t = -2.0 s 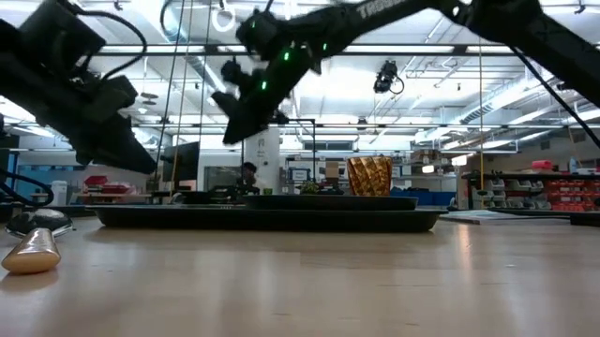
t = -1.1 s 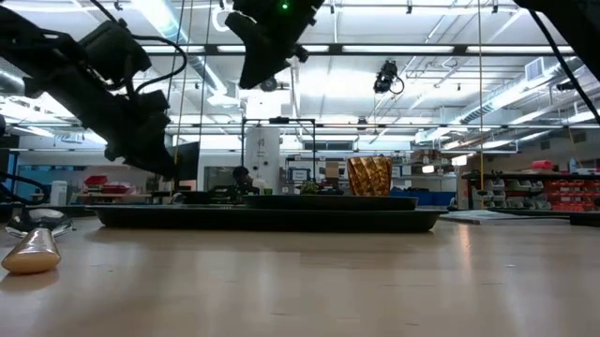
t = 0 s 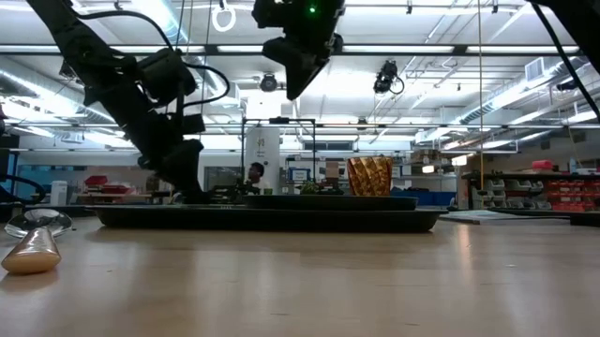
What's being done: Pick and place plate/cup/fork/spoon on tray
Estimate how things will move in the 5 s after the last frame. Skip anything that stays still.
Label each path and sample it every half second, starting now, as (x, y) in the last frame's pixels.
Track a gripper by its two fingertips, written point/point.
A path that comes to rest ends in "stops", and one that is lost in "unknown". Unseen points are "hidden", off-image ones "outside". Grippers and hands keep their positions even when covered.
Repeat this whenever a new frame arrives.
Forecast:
metal fork: (219, 208) (219, 208) (219, 208) (219, 208) (226, 208) (226, 208) (228, 208) stops
robot's left gripper: (196, 192)/(201, 193) (200, 189)/(202, 192) (212, 199)/(214, 202) (213, 210)/(215, 213) (222, 204)/(224, 206) (218, 207)/(220, 210) (218, 208)/(218, 211) (218, 203)/(219, 206) (220, 203)/(221, 205) stops
robot's right gripper: (289, 100)/(293, 97) (297, 101)/(300, 99) (290, 84)/(291, 84) (295, 90)/(296, 90) (291, 87)/(293, 87) (292, 88)/(293, 88) (293, 89)/(295, 90) (291, 85)/(292, 85) (287, 80)/(288, 80) (284, 77)/(285, 78) (282, 75)/(283, 75)

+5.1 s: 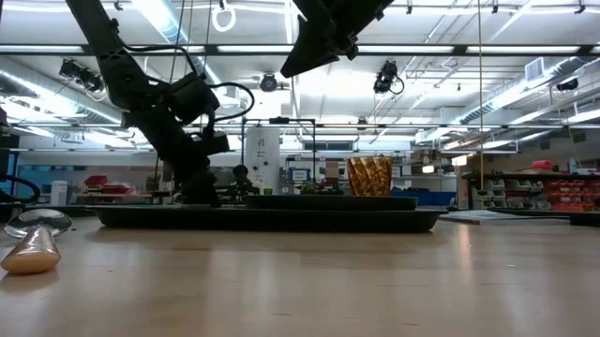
robot's left gripper: (218, 201)/(219, 203) (223, 203)/(224, 205) (228, 200)/(229, 202) (220, 198)/(220, 200) (223, 205)/(224, 208) (221, 208)/(221, 210) (237, 149)/(237, 150) (210, 104)/(208, 97) (195, 111)/(197, 106) (205, 104)/(205, 103) (189, 97)/(190, 96)
robot's right gripper: (282, 75)/(284, 75) (281, 72)/(282, 72) (280, 69)/(281, 70) (279, 69)/(281, 69) (277, 65)/(278, 66) (277, 65)/(279, 66) (289, 74)/(290, 74) (279, 57)/(279, 56) (271, 84)/(271, 84) (277, 93)/(277, 93) (278, 92)/(278, 92)

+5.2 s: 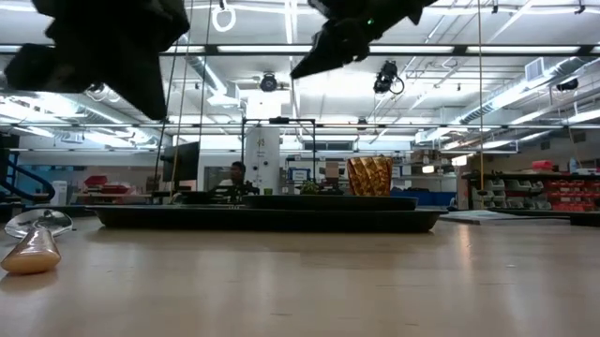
spoon with wooden handle: (36, 241) (36, 241) (36, 241) (36, 241) (36, 241) (30, 242) (42, 238) (60, 233) stops
robot's left gripper: (156, 114)/(157, 113) (119, 102)/(120, 101) (72, 129)/(93, 124) (0, 190)/(40, 190) outside/(54, 218) (5, 221)/(62, 223) outside/(46, 252) outside/(14, 255) (25, 233)/(78, 235) (43, 224)/(84, 227) (60, 196)/(93, 199)
robot's right gripper: (289, 78)/(289, 78) (316, 36)/(316, 36) (329, 37)/(329, 37) (329, 37)/(329, 37) (330, 29)/(330, 29) (330, 24)/(330, 24) (330, 23)/(330, 23) (330, 23)/(330, 23) (330, 22)/(330, 22) (331, 16)/(330, 16) (330, 10)/(330, 10)

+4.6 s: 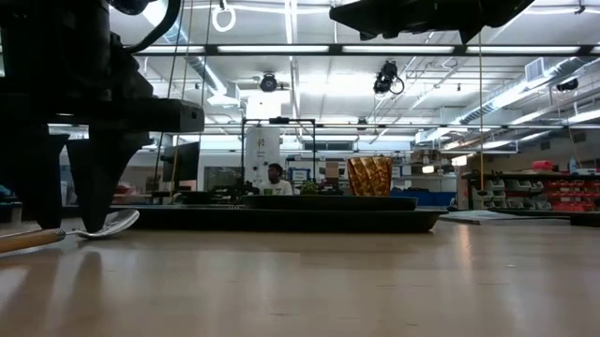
spoon with wooden handle: (60, 233) (60, 233) (60, 233) (62, 233) (60, 231) (57, 231) (67, 191) (129, 177) (175, 173) (194, 181) (195, 196)
robot's left gripper: (48, 223)/(88, 226) (67, 183)/(99, 184) (70, 219)/(103, 213) (51, 234)/(88, 229) (33, 243)/(61, 242) (46, 241)/(56, 241) (74, 197)/(82, 197) (135, 167)/(141, 168) (195, 172)/(200, 172) (207, 177)/(211, 178) (195, 203)/(199, 203)

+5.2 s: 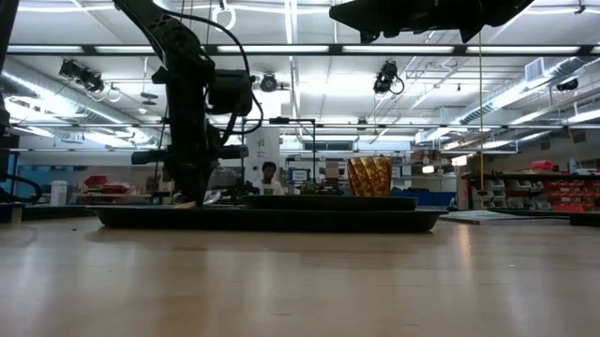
robot's left gripper: (194, 204)/(199, 204) (192, 205)/(199, 204) (208, 195)/(219, 194) (232, 195)/(235, 196) (238, 205)/(239, 206) (237, 210)/(238, 211) (231, 212)/(233, 213) (233, 214)/(233, 215) (231, 217)/(231, 217) (224, 218)/(224, 219) (235, 202)/(236, 203)

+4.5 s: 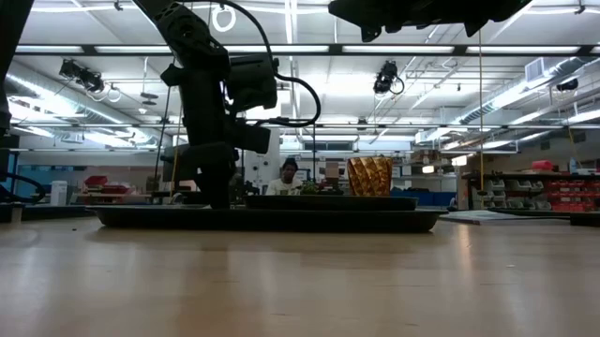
robot's left gripper: (224, 218)/(224, 219) (235, 202)/(236, 203) (214, 165)/(214, 164) (232, 154)/(232, 155) (240, 117)/(239, 119) (246, 52)/(245, 51) (249, 54)/(248, 52) (223, 49)/(222, 47) (189, 30)/(188, 29) (146, 13)/(146, 13) (132, 13)/(132, 13)
robot's right gripper: (329, 7)/(329, 7) (329, 6)/(329, 6) (330, 5)/(330, 5) (369, 15)/(369, 16) (394, 57)/(394, 57) (418, 56)/(418, 56) (429, 44)/(429, 44) (439, 76)/(439, 76) (441, 95)/(441, 96) stops

